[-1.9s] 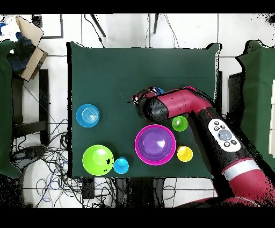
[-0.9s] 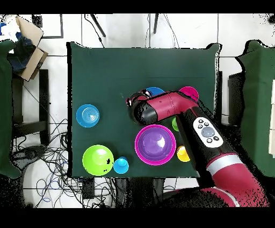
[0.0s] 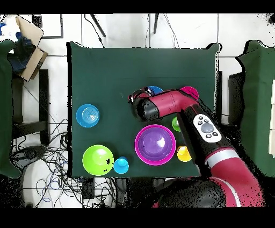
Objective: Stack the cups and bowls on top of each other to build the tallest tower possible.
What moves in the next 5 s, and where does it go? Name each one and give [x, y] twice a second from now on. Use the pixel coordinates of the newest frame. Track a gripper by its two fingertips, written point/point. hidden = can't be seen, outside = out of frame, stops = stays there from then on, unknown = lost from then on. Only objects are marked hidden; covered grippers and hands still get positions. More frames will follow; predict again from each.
gripper: [134, 92]/[142, 88] [138, 89]/[138, 89] [138, 89]/[138, 89] [134, 90]/[142, 87] [136, 90]/[144, 86] [141, 91]/[148, 87] [145, 94]/[152, 91] [148, 95]/[156, 93] [152, 94]/[160, 93] [155, 93]/[163, 92] [160, 90]/[169, 90]

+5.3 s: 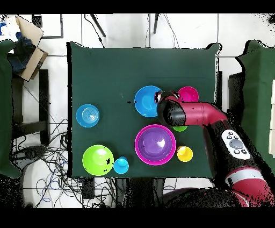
large blue bowl: [150, 101] [149, 102] [147, 102] [147, 102] [147, 102] [147, 102] [147, 103] [144, 103] [139, 98] [137, 96] [136, 98]
gripper: [161, 91]/[169, 91] [150, 88]/[158, 88] [148, 87]/[148, 87] [148, 87]/[150, 86] [148, 86]/[156, 85] [152, 87]/[160, 86] [150, 92]/[158, 91] [148, 94]/[156, 92] [149, 92]/[151, 92] [149, 91]/[150, 91] [148, 90]/[148, 90]

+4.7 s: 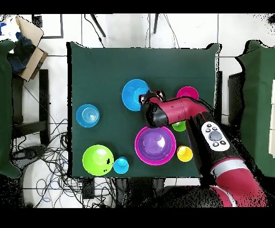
large blue bowl: [137, 95] [135, 99] [130, 96] [129, 99] [138, 113] [144, 125] [144, 129] [147, 131] [154, 135] [156, 137] [158, 142]
gripper: [149, 91]/[150, 91] [148, 90]/[148, 90] [144, 88]/[144, 88] [142, 90]/[142, 90] [149, 103]/[149, 103] [159, 118]/[159, 118] [159, 121]/[159, 121] [159, 121]/[159, 121] [168, 125]/[168, 125] [166, 130]/[167, 129] [162, 134]/[171, 131]

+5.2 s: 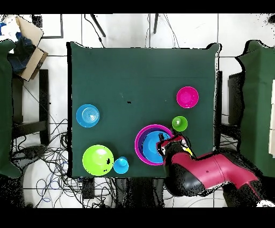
gripper: [162, 133]/[171, 130] [161, 130]/[170, 127] [157, 127]/[166, 123] [146, 121]/[155, 117] [122, 107]/[131, 102] [104, 107]/[112, 101] [108, 109]/[116, 103] [114, 109]/[122, 104] [118, 113]/[126, 109] [118, 119]/[126, 114] [116, 122]/[123, 117]

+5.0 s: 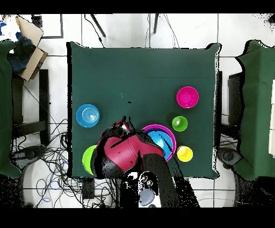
gripper: [116, 122]/[124, 117] [118, 123]/[125, 118] [117, 128]/[124, 123] [112, 132]/[119, 128] [106, 134]/[113, 130] [108, 136]/[115, 133] [111, 138]/[118, 135] [112, 139]/[119, 136] [111, 136]/[118, 133] [108, 132]/[116, 129] [102, 135]/[109, 132]

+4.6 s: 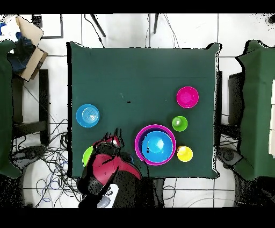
gripper: [107, 132]/[115, 129] [99, 137]/[106, 134] [97, 141]/[105, 138] [104, 140]/[111, 137] [106, 143]/[113, 140] [108, 145]/[115, 142] [107, 146]/[114, 143] [107, 146]/[114, 143] [108, 143]/[115, 141] [107, 141]/[114, 139] [102, 141]/[110, 138]

